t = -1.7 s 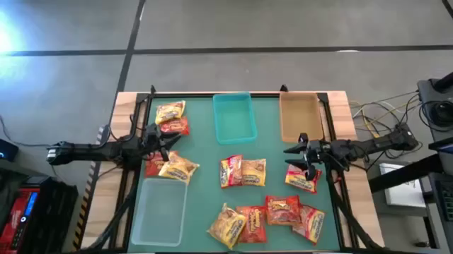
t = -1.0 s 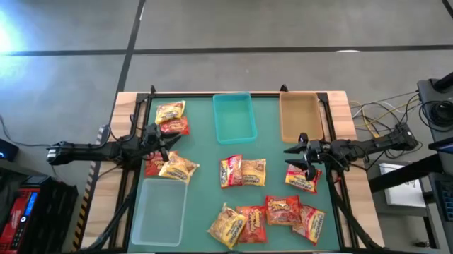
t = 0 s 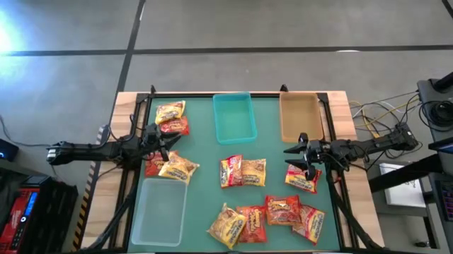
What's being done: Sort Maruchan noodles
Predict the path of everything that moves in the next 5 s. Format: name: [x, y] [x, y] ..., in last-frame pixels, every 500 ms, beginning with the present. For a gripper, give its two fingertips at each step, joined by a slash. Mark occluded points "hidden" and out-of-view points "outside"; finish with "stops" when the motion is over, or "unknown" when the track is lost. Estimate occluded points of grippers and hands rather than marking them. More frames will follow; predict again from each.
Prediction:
robot's right gripper: [282, 162]/[281, 155] [282, 162]/[281, 155] [282, 162]/[281, 155] [282, 162]/[281, 155] [282, 162]/[281, 154] [282, 162]/[281, 155] [282, 162]/[281, 155] [282, 162]/[281, 155] [282, 162]/[281, 155] [284, 159]/[283, 151] [287, 150]/[286, 143]

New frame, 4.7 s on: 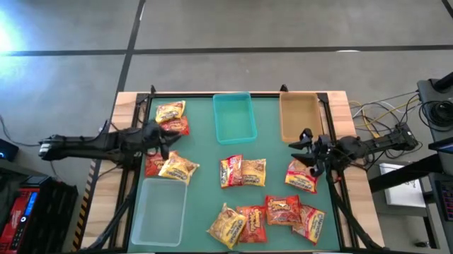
robot's left gripper: [180, 134]/[181, 136] [187, 139]/[188, 142] [198, 145]/[199, 147] [204, 152]/[205, 154] [210, 163]/[211, 166] [215, 170]/[216, 173] [216, 169]/[217, 175] [215, 169]/[217, 174] [215, 169]/[217, 174] [215, 168]/[217, 174] [219, 171]/[222, 177]
robot's right gripper: [286, 156]/[284, 149] [287, 149]/[286, 142] [288, 142]/[287, 136] [281, 143]/[281, 137] [269, 150]/[272, 147] [259, 161]/[263, 156] [249, 167]/[252, 163] [239, 173]/[242, 168] stops

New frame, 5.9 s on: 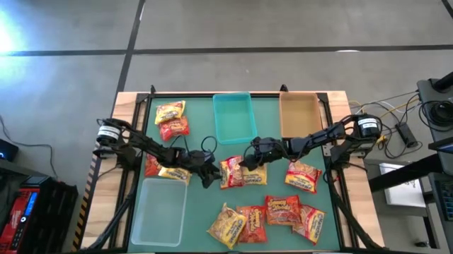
pink-red Maruchan noodle packet: [231, 172] [231, 176] [229, 178] [227, 179] [226, 178] [227, 177] [229, 179] [228, 179] [228, 184] [229, 189] [229, 189]
robot's left gripper: [220, 171]/[221, 177] [222, 171]/[223, 176] [223, 169]/[225, 175] [225, 165]/[227, 171] [223, 163]/[224, 169] [219, 165]/[219, 171] [220, 165]/[220, 172] [222, 167]/[221, 176] [227, 170]/[225, 179] [228, 177]/[226, 183] [221, 180]/[221, 184]
robot's right gripper: [239, 163]/[244, 161] [231, 167]/[235, 163] [233, 171]/[236, 167] [234, 172]/[236, 170] [234, 172]/[235, 170] [234, 170]/[234, 168] [234, 172]/[234, 170] [234, 171]/[233, 169] [231, 171]/[231, 169] [233, 175]/[232, 173] [235, 193]/[235, 191]

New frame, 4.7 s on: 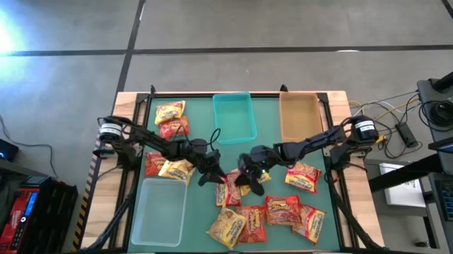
pink-red Maruchan noodle packet: [229, 189] [229, 189] [229, 188] [230, 187] [232, 185] [230, 185] [230, 185] [229, 184] [231, 166] [232, 128] [225, 97]
yellow Maruchan noodle packet: [253, 178] [248, 171] [250, 170] [251, 168] [252, 167] [252, 166] [252, 166] [253, 166] stops
robot's left gripper: [226, 178]/[224, 183] [218, 184]/[217, 187] [213, 190]/[214, 193] [219, 182]/[220, 186] [221, 181]/[224, 184] [223, 183]/[228, 185] [224, 182]/[229, 186] [225, 183]/[226, 184] [229, 172]/[229, 173] [228, 126]/[228, 126] [221, 97]/[221, 98]
robot's right gripper: [235, 187]/[234, 185] [235, 195]/[235, 194] [239, 194]/[239, 192] [243, 190]/[243, 188] [241, 188]/[241, 186] [240, 188]/[240, 186] [239, 188]/[239, 186] [243, 187]/[243, 185] [246, 186]/[246, 184] [249, 185]/[249, 183] [255, 164]/[256, 162]

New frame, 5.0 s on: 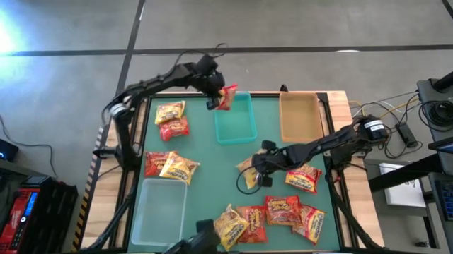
robot's left gripper: [221, 97]/[221, 98] [226, 96]/[226, 97] [221, 93]/[221, 95] [219, 96]/[219, 97] [221, 90]/[222, 96] [227, 101]/[229, 107] [208, 128]/[211, 133] [182, 146]/[186, 151] [172, 134]/[178, 142] [170, 128]/[178, 137] [170, 127]/[178, 135]

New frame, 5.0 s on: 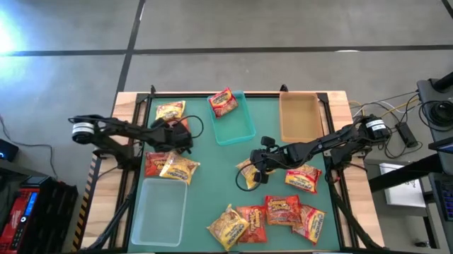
orange-red Maruchan noodle packet: [175, 129] [183, 135] [192, 141] [198, 148] [200, 163] [205, 160] [209, 159] [214, 163] stops
robot's left gripper: [170, 127]/[178, 135] [175, 130]/[177, 131] [185, 140]/[186, 140] [193, 152]/[193, 152] [197, 168]/[197, 168] [204, 157]/[204, 157] [207, 157]/[207, 157] [213, 162]/[213, 162] stops
robot's right gripper: [251, 160]/[252, 158] [251, 160]/[252, 158] [251, 160]/[252, 158] [250, 160]/[251, 158] [245, 160]/[246, 157] [239, 156]/[240, 154] [236, 156]/[237, 155] [233, 157]/[234, 155] [231, 157]/[233, 154] stops

